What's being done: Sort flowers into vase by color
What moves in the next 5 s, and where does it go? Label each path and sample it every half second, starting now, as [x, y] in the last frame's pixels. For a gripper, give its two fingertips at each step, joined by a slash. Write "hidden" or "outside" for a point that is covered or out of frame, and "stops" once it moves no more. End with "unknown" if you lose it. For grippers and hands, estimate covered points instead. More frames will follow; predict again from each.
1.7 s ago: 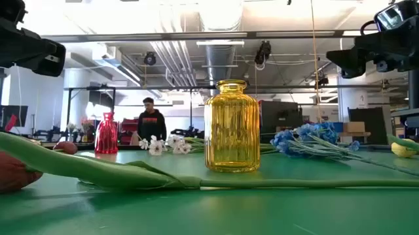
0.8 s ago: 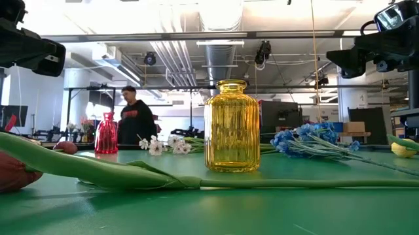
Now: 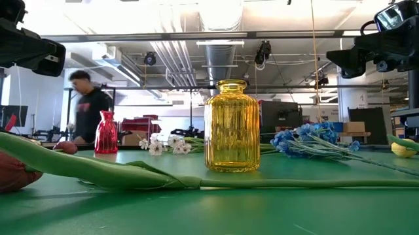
robot's left gripper: [50, 50]/[50, 50] [50, 50]/[50, 50] [52, 7]/[52, 7] outside outside [95, 5]/[95, 5] [131, 11]/[131, 11] [128, 36]/[128, 36] [111, 43]/[111, 43] [108, 44]/[108, 44] [104, 50]/[104, 50]
robot's right gripper: [354, 59]/[326, 70] [354, 59]/[326, 70] [352, 53]/[327, 73] [349, 46]/[330, 78] [334, 53]/[324, 83] [323, 45]/[317, 73] [315, 48]/[311, 76] [315, 82]/[325, 102] [329, 97]/[353, 112] [311, 118]/[338, 132] [302, 122]/[329, 134]

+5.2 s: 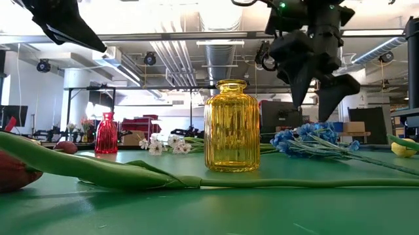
blue flower bunch: [319, 145] [319, 145] [319, 145] [318, 141] [311, 122] [304, 102] [284, 67] [239, 18] [227, 13] [231, 12] [236, 16]
robot's left gripper: [104, 50]/[104, 50] [104, 47]/[104, 47] [104, 47]/[104, 47] [104, 47]/[104, 47] [104, 48]/[104, 48] [105, 47]/[105, 47] outside outside outside [127, 3]/[127, 3] [128, 6]/[128, 6]
robot's right gripper: [297, 111]/[321, 124] [318, 115]/[340, 121] [305, 119]/[330, 126] [306, 152]/[333, 153] [311, 164]/[332, 163] [315, 156]/[318, 156] [271, 76]/[271, 76] [226, 2]/[226, 2] outside outside outside

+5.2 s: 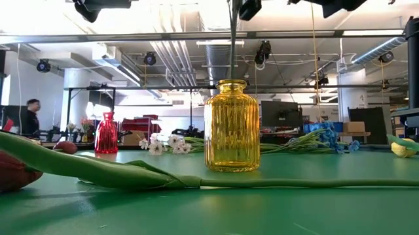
blue flower bunch: [234, 20] [229, 27] [228, 33] [228, 43] [222, 44] stops
robot's left gripper: [129, 6]/[129, 6] [129, 7]/[129, 7] [129, 8]/[129, 8] [129, 8]/[129, 8] [129, 8]/[129, 8] [128, 11]/[128, 11] [101, 46]/[101, 46] [31, 107]/[31, 107] [26, 132]/[33, 133] [24, 147]/[35, 154] [31, 157]/[34, 160]
robot's right gripper: outside outside outside outside/[217, 22] [248, 5]/[231, 41] [270, 24]/[257, 63] [298, 60]/[290, 93] [296, 56]/[284, 89] [297, 57]/[284, 89] [297, 56]/[283, 89] [294, 54]/[280, 87]

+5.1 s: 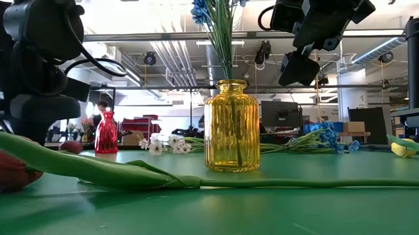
dark red tulip: [54, 147] [64, 137] [105, 74] [147, 12] [177, 14] [200, 18] [211, 23] [212, 27] [211, 29] [205, 28] [199, 26]
robot's left gripper: [31, 158]/[34, 159] [49, 139]/[49, 139] [125, 46]/[125, 46] outside outside outside outside outside outside outside [192, 18]/outside
robot's right gripper: [294, 54]/[280, 87] [294, 54]/[280, 87] [293, 52]/[276, 84] [283, 50]/[265, 81] [270, 48]/[256, 76] [268, 45]/[254, 73] [266, 42]/[253, 71] [266, 41]/[252, 71] [265, 41]/[252, 71] [265, 41]/[252, 71] [267, 59]/[259, 85]

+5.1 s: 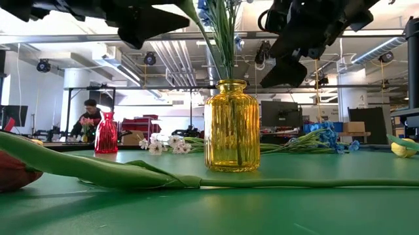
white flower sprig: [252, 146] [252, 146] [252, 146] [252, 146] [252, 146] [253, 145] [250, 121] [245, 81] [230, 33] [223, 19] [222, 18]
blue flower bunch: [313, 139] [313, 139] [313, 139] [313, 139] [313, 139] [314, 139] [319, 139] [327, 138] [343, 140] stops
robot's left gripper: [186, 22]/outside [138, 55]/[129, 40] [124, 45]/[116, 37] [116, 36]/[119, 29] [113, 32]/[118, 24] [127, 21]/[128, 12] [130, 11]/[134, 3] [150, 17]/[151, 6] [174, 20]/[174, 9] [204, 31]/[205, 21] [223, 33]/[222, 22]
robot's right gripper: [268, 64]/[261, 89] [261, 94]/[266, 107] [263, 110]/[273, 115] [263, 141]/[270, 140] [262, 150]/[269, 148] [262, 155]/[266, 154] [261, 138]/[262, 138] [249, 90]/[250, 91] [226, 26]/[227, 28] [221, 13]/[221, 15] [219, 10]/[219, 11]

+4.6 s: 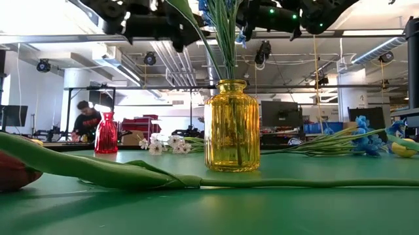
white flower sprig: [223, 18] [221, 18] [220, 19] [219, 21] [218, 23] [218, 24] [218, 25] [220, 26] [221, 28] stops
robot's left gripper: [209, 33]/[210, 23] [224, 32]/[223, 21] [225, 28]/[225, 24] [223, 28]/[223, 28] [209, 28]/[209, 28] [211, 29]/[211, 29] [212, 29]/[212, 26] [214, 41]/[214, 32] [217, 52]/[217, 44] [224, 45]/[224, 37] [228, 40]/[227, 34]
robot's right gripper: [220, 12]/[220, 13] [219, 10]/[219, 11] [219, 10]/[219, 11] [219, 11]/[219, 18] [221, 17]/[221, 27] [220, 21]/[221, 30] [219, 24]/[220, 29] [219, 26]/[219, 28] [219, 26]/[219, 27] [219, 22]/[220, 23] [220, 18]/[220, 19]

